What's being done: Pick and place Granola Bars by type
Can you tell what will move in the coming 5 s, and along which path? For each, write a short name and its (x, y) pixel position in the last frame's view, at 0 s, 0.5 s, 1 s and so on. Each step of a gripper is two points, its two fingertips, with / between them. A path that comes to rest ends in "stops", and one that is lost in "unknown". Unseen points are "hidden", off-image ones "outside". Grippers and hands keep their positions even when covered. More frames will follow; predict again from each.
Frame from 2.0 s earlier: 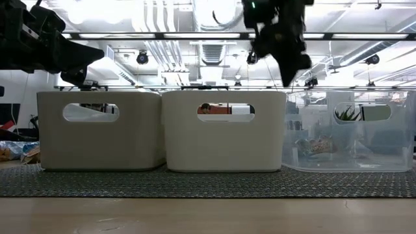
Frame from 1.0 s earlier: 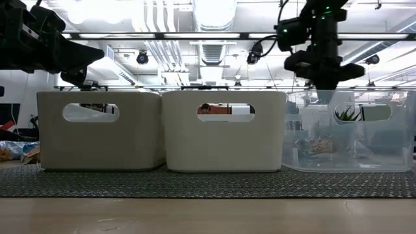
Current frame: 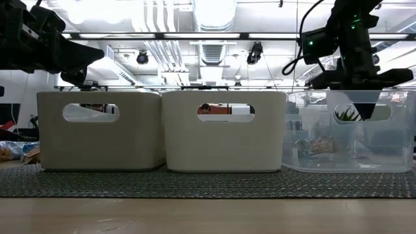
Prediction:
green and yellow granola bar: (358, 150) (358, 150) (358, 150) (358, 150) (358, 150) (358, 150) (358, 150) (358, 150) (358, 150) (356, 148) (345, 139)
robot's right gripper: (367, 118)/(367, 118) (373, 123)/(373, 123) (362, 124)/(362, 124) (354, 127)/(364, 127) (346, 142)/(368, 142) (346, 153)/(369, 154) (349, 156)/(371, 157) (353, 156)/(367, 157) (353, 156)/(362, 157) (346, 153)/(354, 153) (334, 142)/(341, 143)

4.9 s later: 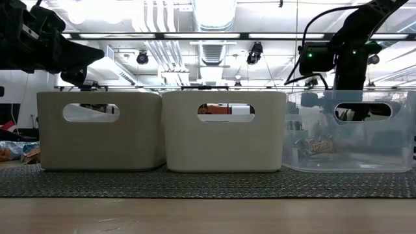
green and yellow granola bar: (348, 141) (333, 132) (319, 121) (300, 95) (285, 68) (290, 61) (301, 65) (308, 66) (315, 67) (311, 90) (312, 108)
robot's right gripper: (335, 143)/(341, 144) (319, 130)/(324, 131) (315, 125)/(319, 126) (291, 100)/(295, 102) (274, 68)/(276, 71) (277, 54)/(278, 59) (292, 68)/(292, 72) (286, 58)/(284, 63) (308, 69)/(306, 74) (306, 96)/(303, 98) (308, 110)/(306, 112)

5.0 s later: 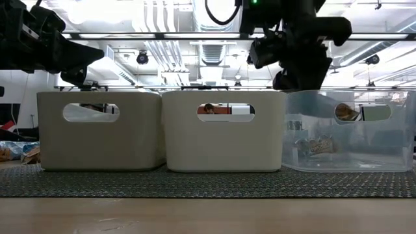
green and yellow granola bar: (312, 108) (311, 112) (311, 113) (313, 146) (317, 147) stops
robot's right gripper: (308, 110)/(306, 112) (308, 118)/(306, 120) (304, 118)/(301, 120) (308, 117)/(304, 121) (307, 117)/(303, 121) (302, 109)/(302, 109) (311, 80)/(311, 80) (338, 82)/(338, 82) (386, 87)/(386, 87) (407, 84)/(407, 84) outside

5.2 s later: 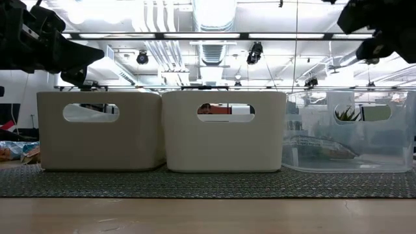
robot's right gripper: outside outside outside outside outside (383, 90)/(383, 90) (375, 89)/(375, 89) (364, 88)/(364, 88) (359, 91)/(359, 91) (325, 51)/(325, 51) (310, 17)/(310, 17)

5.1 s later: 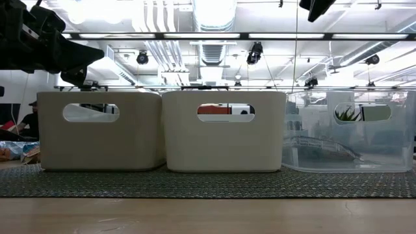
robot's right gripper: (311, 21)/(311, 21) (318, 35)/(318, 35) (365, 82)/(365, 82) (411, 107)/(411, 107) (412, 113)/(412, 113) outside outside outside outside outside outside

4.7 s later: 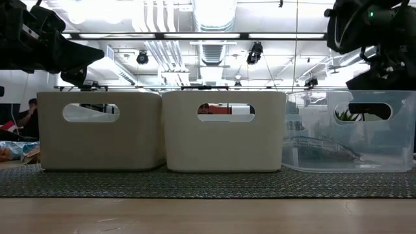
robot's right gripper: outside outside outside outside outside outside outside outside (401, 126)/(397, 126) (387, 118)/(384, 118) (388, 118)/(385, 118)

